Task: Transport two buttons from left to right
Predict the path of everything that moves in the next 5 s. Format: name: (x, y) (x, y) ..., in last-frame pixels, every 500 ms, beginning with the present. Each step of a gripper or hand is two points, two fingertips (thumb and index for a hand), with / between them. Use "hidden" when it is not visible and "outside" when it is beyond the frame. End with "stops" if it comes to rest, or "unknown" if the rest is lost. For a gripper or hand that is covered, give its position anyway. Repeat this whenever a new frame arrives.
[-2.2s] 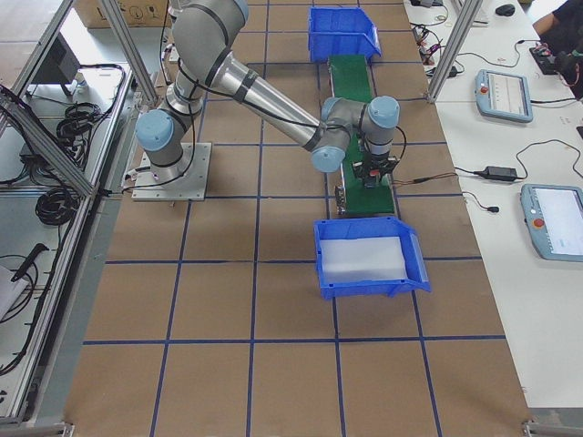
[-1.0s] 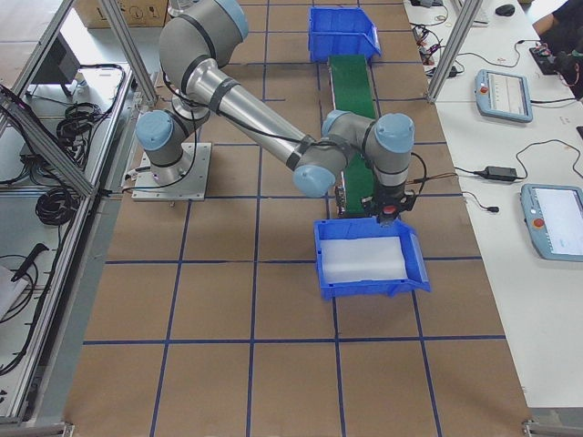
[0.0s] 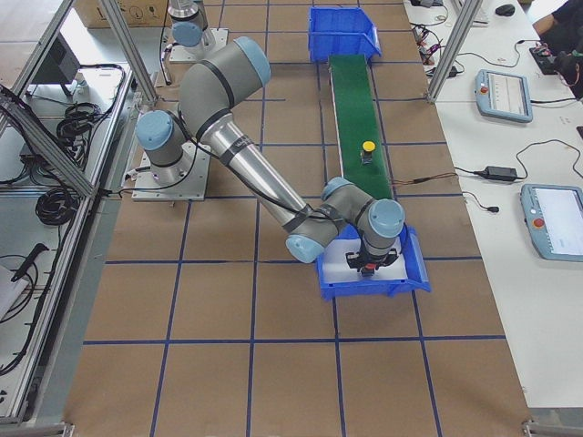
yellow push button: (367, 151) (367, 153) (368, 155) (368, 157) hidden (369, 170) (370, 172) (371, 175) (373, 176) (377, 177) (388, 189)
robot's right gripper: (360, 269)/(375, 268) (352, 254)/(381, 251) (359, 198)/(388, 196) (362, 182)/(388, 179) (357, 182)/(383, 179) (360, 178)/(386, 175) (361, 178)/(387, 175) (361, 179)/(387, 175) (362, 180)/(386, 177) (370, 182)/(382, 181) (382, 189)/(395, 186)

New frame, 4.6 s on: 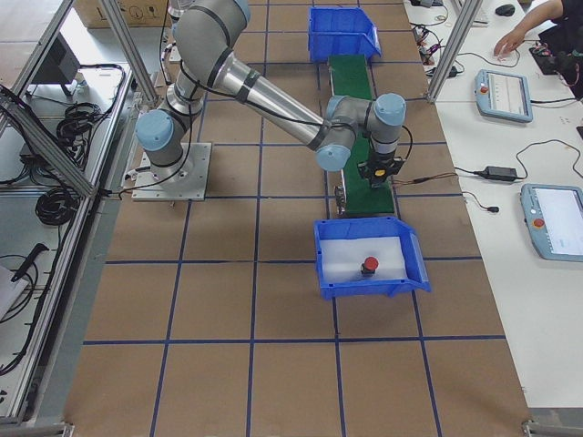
yellow push button: (377, 178) (389, 191) (381, 212) (369, 234) (363, 247) stops
human hand: (503, 55)/(496, 56) (498, 53)/(491, 54) (493, 39)/(486, 40) (488, 24)/(480, 25) (472, 16)/(465, 16) (443, 17)/(435, 18) (444, 17)/(437, 17) (445, 16)/(438, 16) (446, 15)/(440, 15) outside outside
robot's right gripper: (371, 182)/(383, 181) (383, 194)/(396, 192) (372, 237)/(386, 235) (360, 246)/(372, 243) (354, 253)/(368, 251) (344, 243)/(373, 239) (316, 193)/(349, 196) (291, 139)/(321, 151) (299, 86)/(325, 99) (309, 57)/(333, 68) (317, 48)/(334, 63)

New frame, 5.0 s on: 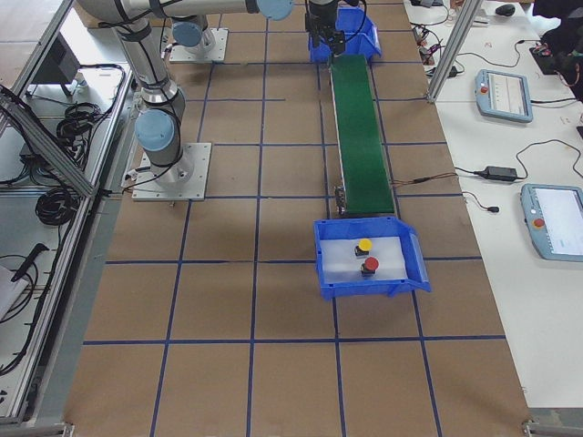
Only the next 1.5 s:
robot's right gripper: (317, 48)/(334, 62) (320, 46)/(327, 64) (324, 50)/(328, 69) (328, 54)/(330, 73)

